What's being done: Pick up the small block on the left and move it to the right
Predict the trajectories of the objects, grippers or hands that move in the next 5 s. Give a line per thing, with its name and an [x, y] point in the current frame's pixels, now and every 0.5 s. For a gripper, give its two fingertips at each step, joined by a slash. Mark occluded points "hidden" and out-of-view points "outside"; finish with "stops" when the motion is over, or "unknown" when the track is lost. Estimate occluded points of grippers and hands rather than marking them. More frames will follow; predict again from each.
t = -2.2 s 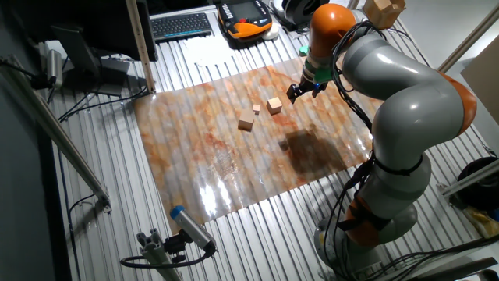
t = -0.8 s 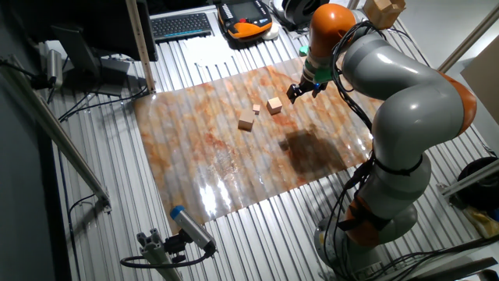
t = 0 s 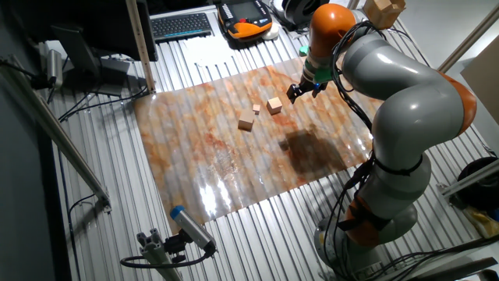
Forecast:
gripper: [292, 101]/[311, 96] [294, 101]/[308, 97] [297, 100]/[304, 99] [298, 97]/[298, 97] [292, 93]/[292, 93] [279, 90]/[286, 88] [269, 93]/[283, 90] [266, 94]/[284, 89] [265, 99]/[283, 93] [265, 101]/[282, 96] [265, 104]/[282, 98]

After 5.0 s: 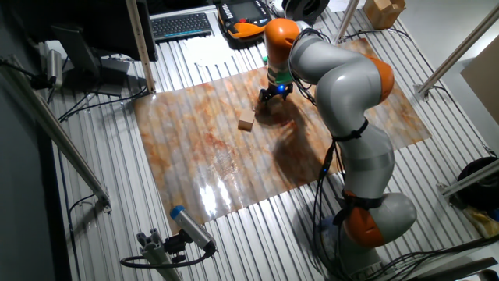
light wooden cube: [274, 105] [274, 105] [275, 105] [274, 101] [273, 98] [273, 98] [273, 98] [273, 99] [273, 99] [272, 99] [265, 93]

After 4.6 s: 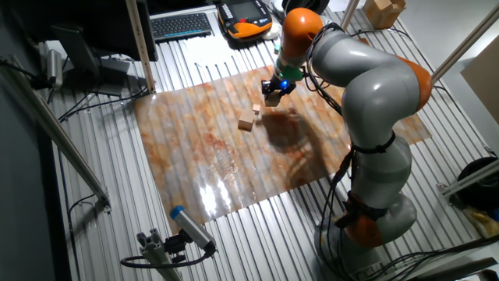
light wooden cube: [272, 99] [263, 92] [252, 95] [240, 102] [228, 109] [222, 115] [224, 118] [225, 121] stops
gripper: [266, 97]/[277, 97] [260, 92]/[271, 93] [248, 90]/[258, 94] [236, 95]/[247, 100] [225, 104]/[236, 109] [215, 112]/[226, 115] [219, 115]/[230, 116] [221, 118]/[232, 119] stops

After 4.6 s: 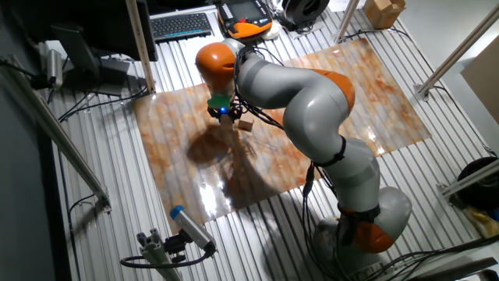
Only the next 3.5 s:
gripper: [221, 119]/[232, 120] [219, 119]/[234, 120] [224, 113]/[239, 115] [239, 104]/[248, 104] [258, 95]/[258, 95] [269, 97]/[269, 97] [274, 100]/[274, 100] [278, 103]/[278, 103]

